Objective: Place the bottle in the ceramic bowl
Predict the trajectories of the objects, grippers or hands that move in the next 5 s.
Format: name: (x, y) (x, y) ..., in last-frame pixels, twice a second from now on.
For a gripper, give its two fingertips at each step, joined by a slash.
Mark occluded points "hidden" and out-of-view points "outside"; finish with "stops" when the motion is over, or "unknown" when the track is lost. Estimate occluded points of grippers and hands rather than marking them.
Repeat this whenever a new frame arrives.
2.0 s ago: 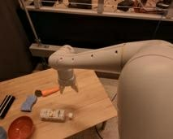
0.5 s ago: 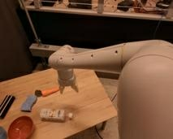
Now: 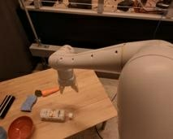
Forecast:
robot's right gripper: (60, 91)/(77, 89) (60, 91)/(77, 89) (60, 91)/(77, 89) (60, 91)/(77, 89) (60, 91)/(77, 89) (60, 91)/(77, 89) (60, 91)/(77, 89) (54, 95)/(71, 89) (46, 106)/(60, 93) (41, 110)/(52, 96) (39, 117)/(48, 100)

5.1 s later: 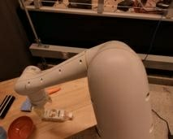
robot's right gripper: (39, 117)/(48, 101) (42, 122)/(49, 105) (45, 124)/(51, 106) (46, 124)/(53, 107) (51, 119)/(57, 103) (48, 121)/(55, 105) (45, 121)/(52, 106) (42, 123)/(48, 107) (43, 124)/(48, 108) (45, 127)/(49, 112) (45, 121)/(46, 117)

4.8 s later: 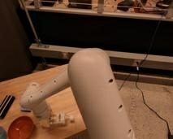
clear plastic bottle with white label: (56, 120) (54, 110) (48, 104) (32, 103) (13, 107) (4, 112) (4, 118) (5, 121) (6, 123) (9, 125) (9, 125)
robot's right gripper: (46, 125)/(48, 116) (43, 111)/(44, 110) (41, 99)/(42, 98) (24, 100)/(25, 99) outside outside outside outside outside outside outside

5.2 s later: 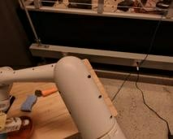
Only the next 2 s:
clear plastic bottle with white label: (9, 125) (10, 128) (11, 131) stops
robot's right gripper: outside outside outside (12, 117)/(12, 101) (36, 103)/(41, 87)

